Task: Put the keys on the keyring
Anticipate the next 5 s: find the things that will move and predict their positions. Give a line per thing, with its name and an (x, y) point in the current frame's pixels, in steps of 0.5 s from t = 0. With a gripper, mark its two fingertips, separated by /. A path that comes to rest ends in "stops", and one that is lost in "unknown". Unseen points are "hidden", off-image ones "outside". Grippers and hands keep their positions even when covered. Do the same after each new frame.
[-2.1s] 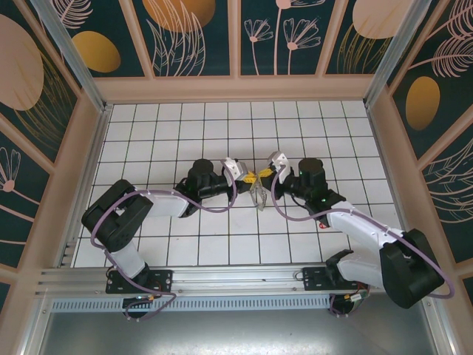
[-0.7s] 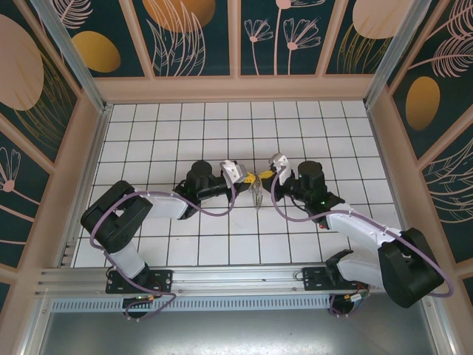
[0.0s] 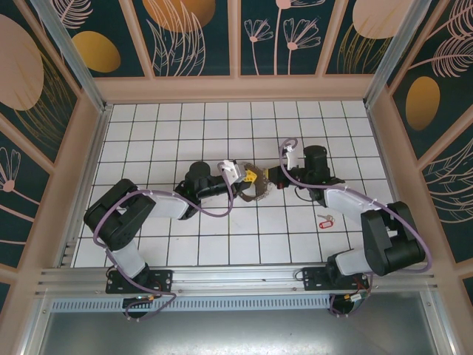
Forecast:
metal keyring holder with tagged keys: (253, 183) (253, 183) (253, 184) (252, 185) (252, 186) (253, 185) (253, 185) (252, 190) (249, 197) (247, 201) (247, 201)
robot's left gripper: (256, 177)/(256, 177) (251, 172)/(253, 176) (255, 174)/(257, 180) (257, 176)/(259, 183) (258, 177)/(259, 183) (258, 177)/(259, 180) (259, 177)/(259, 178) (257, 172)/(260, 181) (244, 174)/(250, 185) (228, 170)/(238, 176) (226, 191)/(236, 190)
robot's right gripper: (266, 171)/(266, 171) (262, 173)/(262, 173) (262, 173)/(262, 173) (262, 172)/(263, 172) (262, 173)/(262, 173) (261, 174)/(261, 174) (264, 172)/(264, 172) (265, 173)/(265, 173) (266, 186)/(266, 186) (277, 189)/(285, 190) (260, 180)/(267, 181)

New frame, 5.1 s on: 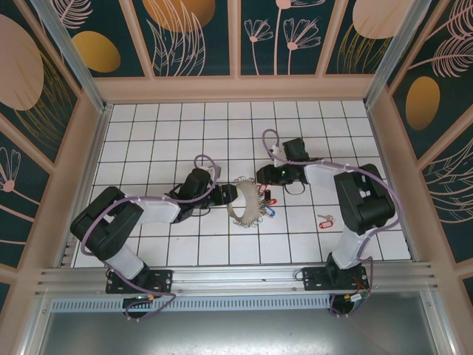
metal keyring holder with tagged keys: (247, 201) (247, 201) (244, 205) (246, 196) (252, 160) (251, 151) (249, 142) (243, 131) stops
robot's left gripper: (226, 193)/(236, 191) (231, 194)/(241, 192) (235, 191)/(244, 189) (225, 180)/(238, 179) (228, 135)/(240, 138) (242, 142)/(244, 143) (237, 129)/(238, 129) (229, 125)/(230, 126) stops
robot's right gripper: (257, 179)/(264, 179) (252, 184)/(258, 184) (254, 191)/(257, 192) (257, 181)/(257, 181) (271, 143)/(271, 143) (270, 137)/(270, 137) (284, 122)/(291, 118) (270, 152)/(276, 145) (246, 164)/(249, 159) (249, 154)/(252, 151) (249, 153)/(252, 149)

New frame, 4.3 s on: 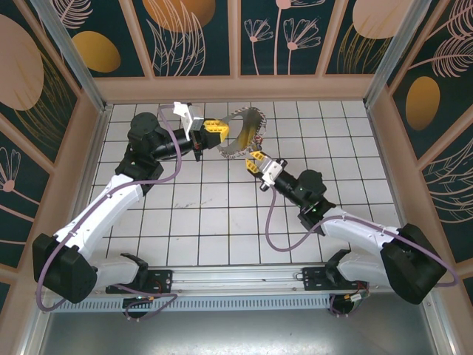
metal keyring holder with tagged keys: (242, 132) (242, 133) (242, 133) (242, 133) (242, 133) (242, 133) (239, 134) (243, 139) (256, 172) (258, 183) (245, 197)
robot's left gripper: (227, 127)/(227, 128) (227, 128)/(227, 128) (227, 128)/(227, 128) (227, 128)/(227, 128) (227, 128)/(227, 128) (227, 128)/(227, 128) (224, 125)/(224, 126) (226, 131)/(229, 131) (227, 143)/(234, 142) (222, 158)/(230, 157) (218, 149)/(225, 150)
robot's right gripper: (247, 158)/(250, 154) (249, 153)/(252, 150) (248, 152)/(251, 149) (248, 150)/(251, 147) (248, 150)/(250, 147) (249, 148)/(249, 147) (250, 150)/(251, 150) (261, 152)/(261, 152) (262, 160)/(262, 160) (261, 168)/(261, 168) (248, 181)/(248, 181)

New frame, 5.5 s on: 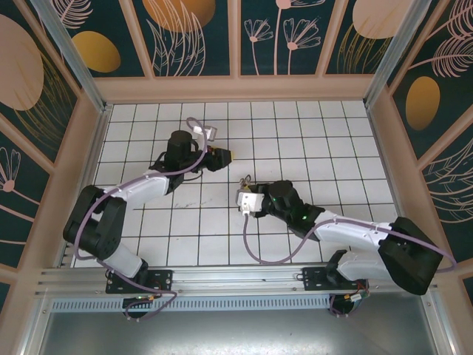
metal keyring holder with tagged keys: (245, 193) (239, 189) (246, 192) (242, 193) (241, 192) (241, 192) (242, 190) (233, 187) (236, 185) (243, 184) (248, 183)
robot's left gripper: (226, 151)/(233, 153) (229, 156)/(235, 158) (234, 150)/(240, 153) (242, 162)/(248, 165) (244, 166)/(250, 169) (245, 170)/(250, 173) (245, 167)/(249, 170) (220, 154)/(226, 155) (191, 151)/(199, 149) (206, 142)/(213, 144) (234, 146)/(239, 151)
robot's right gripper: (246, 189)/(246, 189) (248, 181)/(248, 180) (249, 182)/(249, 181) (250, 182)/(250, 182) (250, 182)/(250, 181) (251, 180)/(251, 180) (255, 176)/(255, 176) (246, 170)/(246, 170) (230, 189)/(230, 188) (242, 172)/(242, 172) (247, 173)/(247, 173)

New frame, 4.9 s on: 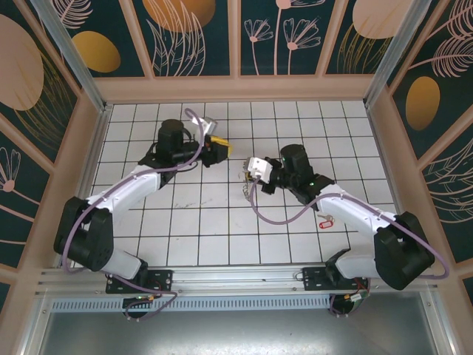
metal keyring holder with tagged keys: (248, 183) (249, 182) (250, 182) (250, 182) (250, 181) (249, 180) (245, 176) (244, 176) (243, 184) (246, 195) (247, 198)
robot's left gripper: (227, 143)/(232, 148) (240, 162)/(245, 165) (244, 167)/(247, 169) (240, 165)/(246, 168) (244, 167)/(248, 170) (246, 166)/(247, 167) (244, 166)/(245, 170) (241, 176)/(240, 189) (230, 157)/(236, 168) (242, 153)/(245, 163) (249, 174)/(249, 183)
robot's right gripper: (247, 173)/(247, 173) (249, 170)/(249, 170) (252, 170)/(252, 169) (252, 167)/(252, 167) (252, 167)/(252, 167) (253, 166)/(253, 166) (254, 163)/(254, 163) (254, 164)/(254, 164) (252, 171)/(252, 170) (253, 185)/(253, 185) (254, 190)/(254, 190)

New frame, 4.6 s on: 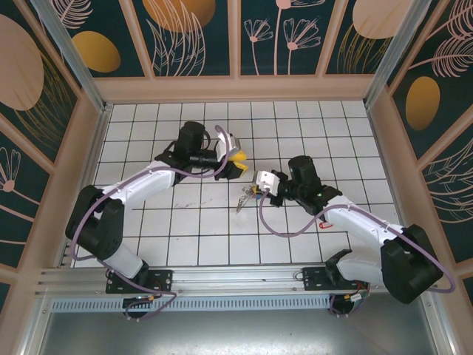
metal keyring holder with tagged keys: (247, 197) (247, 198) (247, 199) (249, 199) (249, 198) (249, 199) (251, 199) (252, 198) (255, 199) (258, 200) (259, 201)
robot's left gripper: (246, 159)/(248, 168) (249, 176)/(249, 185) (252, 178)/(251, 187) (253, 182)/(251, 191) (256, 182)/(255, 190) (256, 185)/(255, 192) (256, 189)/(256, 189) (257, 184)/(257, 185) (259, 180)/(259, 186) (259, 184)/(258, 190) (258, 187)/(258, 187)

